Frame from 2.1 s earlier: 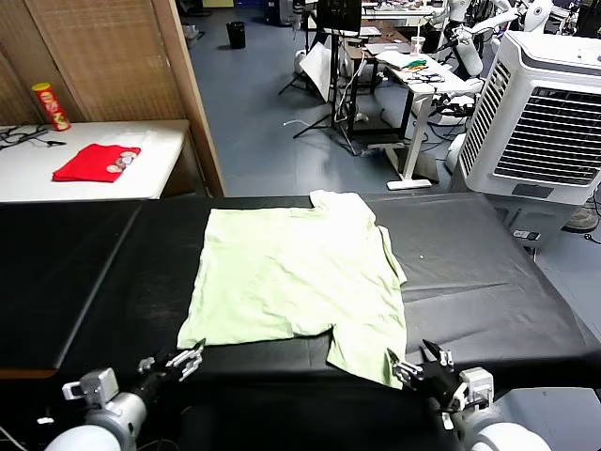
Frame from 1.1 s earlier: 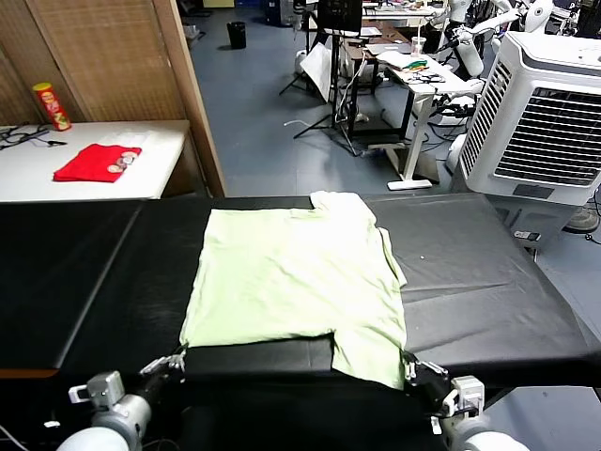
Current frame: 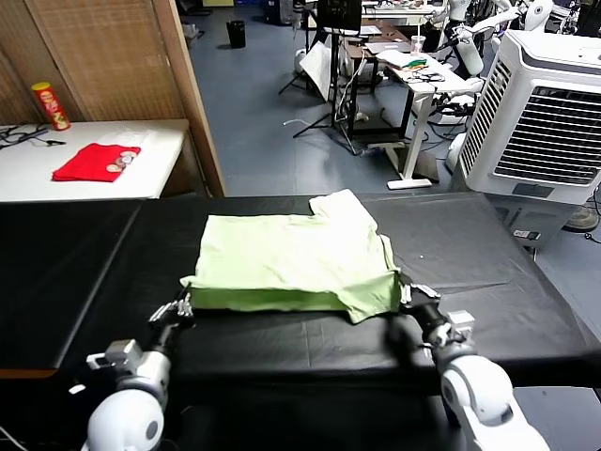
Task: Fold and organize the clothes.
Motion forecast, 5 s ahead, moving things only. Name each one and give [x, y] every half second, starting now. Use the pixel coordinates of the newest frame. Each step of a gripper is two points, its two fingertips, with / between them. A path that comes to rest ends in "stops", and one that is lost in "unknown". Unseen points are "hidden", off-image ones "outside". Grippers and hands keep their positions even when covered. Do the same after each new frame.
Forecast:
light green shirt: [299, 259] [298, 257] [299, 257] [299, 257] [299, 259] [300, 271] [300, 290] [299, 296] stops
robot's left gripper: [191, 286]/[194, 285] [195, 280]/[198, 280] [186, 281]/[202, 279] [178, 304]/[212, 300] [189, 309]/[203, 307] [192, 319]/[196, 319] [173, 337]/[177, 338] [151, 333]/[192, 333] [177, 249]/[211, 249] [189, 240]/[219, 237] [195, 245]/[223, 242]
robot's right gripper: [393, 268]/[391, 268] [384, 256]/[381, 256] [407, 267]/[380, 271] [409, 291]/[381, 296] [395, 298]/[393, 299] [406, 327]/[403, 328] [409, 348]/[404, 348] [436, 306]/[398, 311] [415, 223]/[383, 226] [384, 212]/[357, 214] [370, 223]/[346, 225]

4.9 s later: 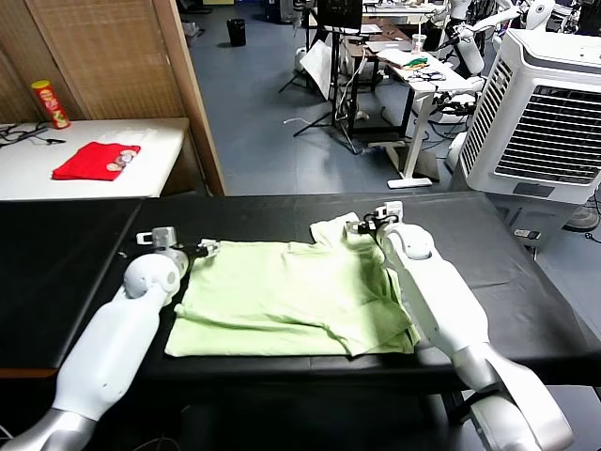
light green shirt: [299, 296] [298, 296] [296, 291] [293, 302] [292, 315] [292, 317] [292, 317] [292, 317] [290, 316] [286, 315] [285, 315]
robot's left gripper: [193, 245]/[222, 243] [207, 243]/[214, 242] [200, 235]/[203, 235] [186, 259]/[189, 259] [171, 289]/[174, 289] [171, 313]/[175, 313] [151, 302]/[188, 301] [172, 294]/[205, 289] [183, 296]/[191, 295] [178, 289]/[182, 289] [156, 301]/[191, 295]
robot's right gripper: [372, 221]/[346, 223] [354, 224]/[351, 225] [366, 209]/[363, 209] [385, 242]/[382, 242] [388, 283]/[386, 283] [393, 296]/[390, 297] [413, 258]/[380, 264] [389, 259]/[360, 263] [377, 260]/[374, 260] [381, 265]/[373, 265] [403, 265]/[369, 270]

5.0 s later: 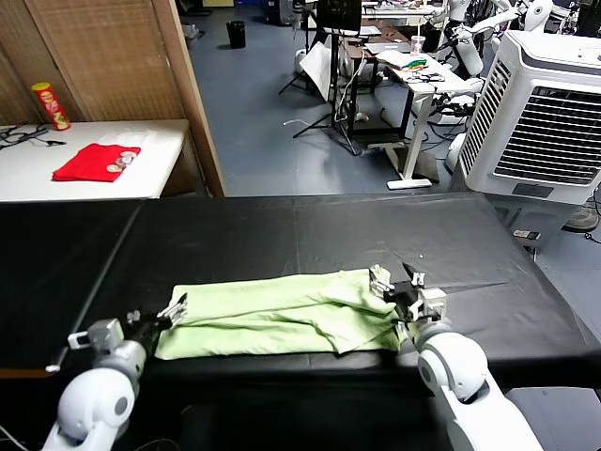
light green shirt: [285, 315] [285, 315] [268, 313] [210, 311] [244, 309] [254, 309] [255, 310] [257, 311] [259, 310] [262, 309] [225, 302]
robot's left gripper: [156, 301]/[191, 295] [167, 327]/[194, 321] [166, 316]/[170, 316] [102, 297]/[106, 297] [214, 301]/[218, 301] [265, 292]/[268, 291] [279, 291]/[287, 289] [234, 270]/[268, 265] [187, 294]/[221, 288] [193, 307]/[218, 295] [208, 309]/[214, 305]
robot's right gripper: [403, 265]/[369, 270] [405, 267]/[370, 271] [406, 264]/[371, 268] [409, 270]/[374, 273] [424, 279]/[388, 281] [423, 282]/[387, 283] [405, 276]/[370, 279] [343, 266]/[310, 276] [328, 273]/[297, 288] [328, 263]/[294, 274] [339, 258]/[304, 268]

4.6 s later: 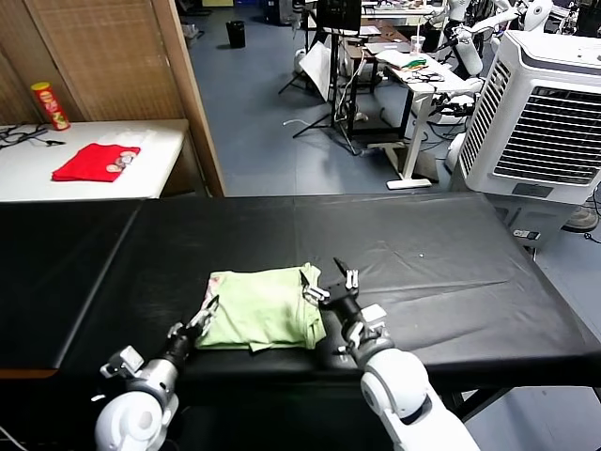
light green shirt: [263, 309] [215, 300] [168, 290] [120, 281] [171, 279] [200, 300] [200, 300] [219, 293] [238, 287] [249, 283] [249, 283]
robot's left gripper: [197, 309]/[220, 296] [206, 306]/[209, 304] [132, 285]/[135, 285] [86, 248]/[91, 249] [198, 268]/[201, 269] [234, 276]/[270, 282] [204, 275]/[243, 280] [184, 277]/[225, 280] [178, 278]/[219, 280] [179, 295]/[219, 295] [170, 335]/[210, 335]
robot's right gripper: [332, 261]/[298, 272] [341, 258]/[306, 268] [363, 266]/[328, 273] [368, 270]/[333, 277] [383, 275]/[347, 280] [357, 280]/[324, 284] [289, 288]/[259, 289] [260, 286]/[257, 286] [304, 255]/[298, 258] [361, 271]/[327, 284] [420, 324]/[378, 330]

